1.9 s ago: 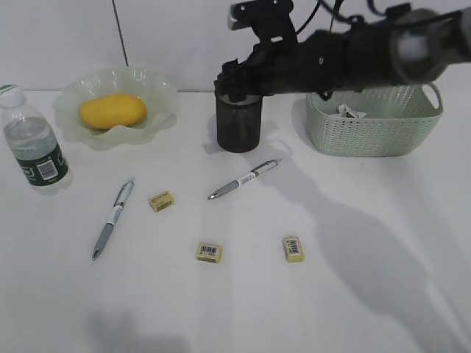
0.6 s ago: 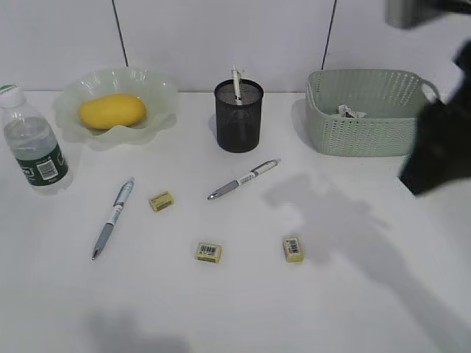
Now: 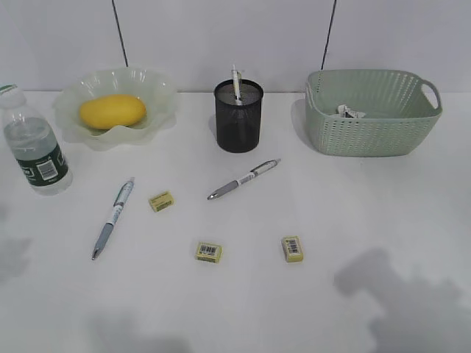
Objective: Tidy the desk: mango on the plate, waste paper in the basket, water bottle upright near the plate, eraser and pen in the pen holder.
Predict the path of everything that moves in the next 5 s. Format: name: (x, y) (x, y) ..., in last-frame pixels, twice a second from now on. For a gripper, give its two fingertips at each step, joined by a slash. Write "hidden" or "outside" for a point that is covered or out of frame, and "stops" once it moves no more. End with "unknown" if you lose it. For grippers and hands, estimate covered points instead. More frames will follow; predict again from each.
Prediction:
light blue pen: (113, 218) (113, 218) (113, 218) (113, 218) (113, 218) (113, 218) (130, 168) (152, 98) (175, 28) (207, 15) (234, 45)
robot's left gripper: outside outside/(40, 141) (72, 169)/(109, 176) (102, 184)/(135, 190) (100, 200)/(123, 203) (103, 209)/(122, 211) (107, 212)/(114, 213) (115, 145)/(122, 145) (172, 20)/(179, 19) outside (236, 39)/(242, 39)

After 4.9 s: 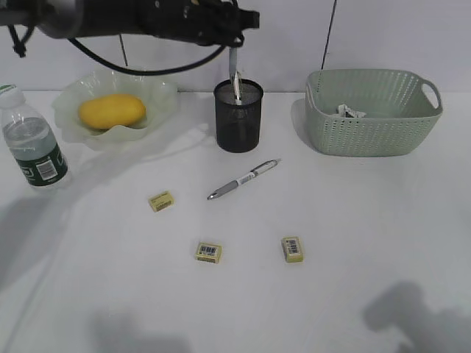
light blue pen: (233, 43) (238, 58) (242, 86) (247, 108) (247, 108) (247, 108) (247, 108) (247, 108) (247, 108) hidden hidden
robot's left gripper: (234, 32)/(240, 32) (239, 56)/(244, 57) (230, 71)/(248, 73) (216, 20)/(240, 23) (125, 46)/(153, 56) (30, 36)/(60, 47) outside outside stops
robot's right gripper: outside outside outside outside outside outside (453, 248)/outside (335, 183)/(375, 180) (279, 151)/(312, 169) (251, 154)/(277, 175) (239, 162)/(261, 179)

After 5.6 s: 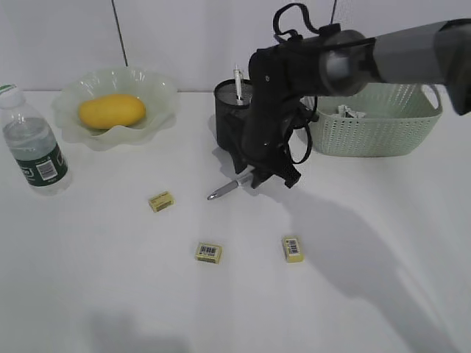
gray and white pen: (244, 179) (243, 179) (256, 182) (281, 132) (249, 30) (236, 40) (239, 74) (242, 101) stops
robot's right gripper: (241, 170)/(255, 183) (245, 174)/(250, 179) (253, 182)/(258, 186) (284, 135)/(292, 137) (243, 4)/(251, 6) (232, 33)/(239, 32) (226, 61)/(238, 59) (233, 72)/(266, 63) (265, 99)/(301, 82) (289, 96)/(329, 78) (394, 194)/(434, 164)

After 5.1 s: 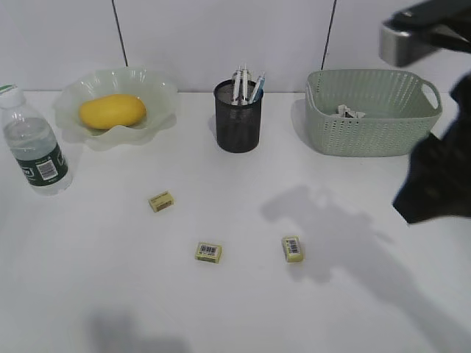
yellow eraser: (161, 201) (161, 201) (161, 201) (161, 201) (161, 201) (161, 201) (161, 201) (161, 201) (160, 202) (154, 198) (181, 101)
robot's left gripper: outside outside outside (93, 120)/(117, 134) (119, 155)/(141, 172) (139, 174)/(159, 193) (141, 188)/(158, 207) (151, 184)/(167, 202) (152, 191)/(167, 208) (152, 199)/(159, 207) (174, 104)/(183, 111)
robot's right gripper: (407, 206)/(447, 175) outside outside outside outside stops

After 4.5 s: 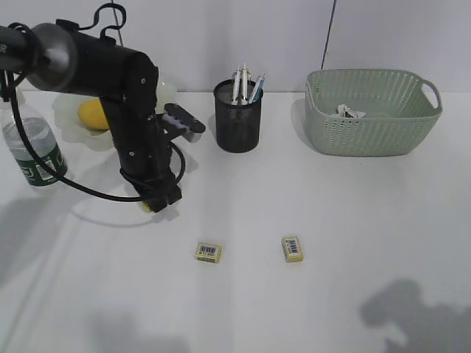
yellow eraser: (153, 202) (180, 105) hidden hidden hidden hidden hidden hidden hidden hidden hidden
robot's left gripper: (152, 199)/(160, 207) (172, 111)/(180, 117) (225, 39)/(236, 42) (233, 72)/(244, 75) (227, 65)/(250, 70) (174, 50)/(198, 61) (110, 21)/(136, 31) (26, 84)/(55, 97) outside outside outside
robot's right gripper: outside outside outside outside outside outside outside (440, 281)/outside (364, 245)/(406, 225) (314, 240)/(356, 230) (279, 247)/(317, 244)

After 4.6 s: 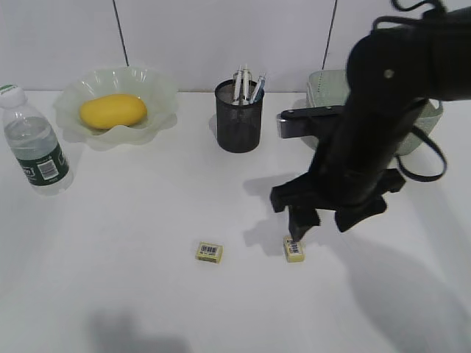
yellow eraser: (293, 249) (292, 249) (292, 249) (286, 216) (261, 84) (254, 64) hidden hidden hidden hidden hidden
robot's right gripper: (297, 233)/(338, 226) (278, 250)/(314, 247) (279, 251)/(301, 250) (283, 240)/(298, 238) (245, 73)/(261, 71) (243, 54)/(258, 51) (238, 70)/(251, 68) (231, 82)/(247, 79) (230, 73)/(264, 66) (259, 50)/(294, 39) (335, 77)/(374, 59)

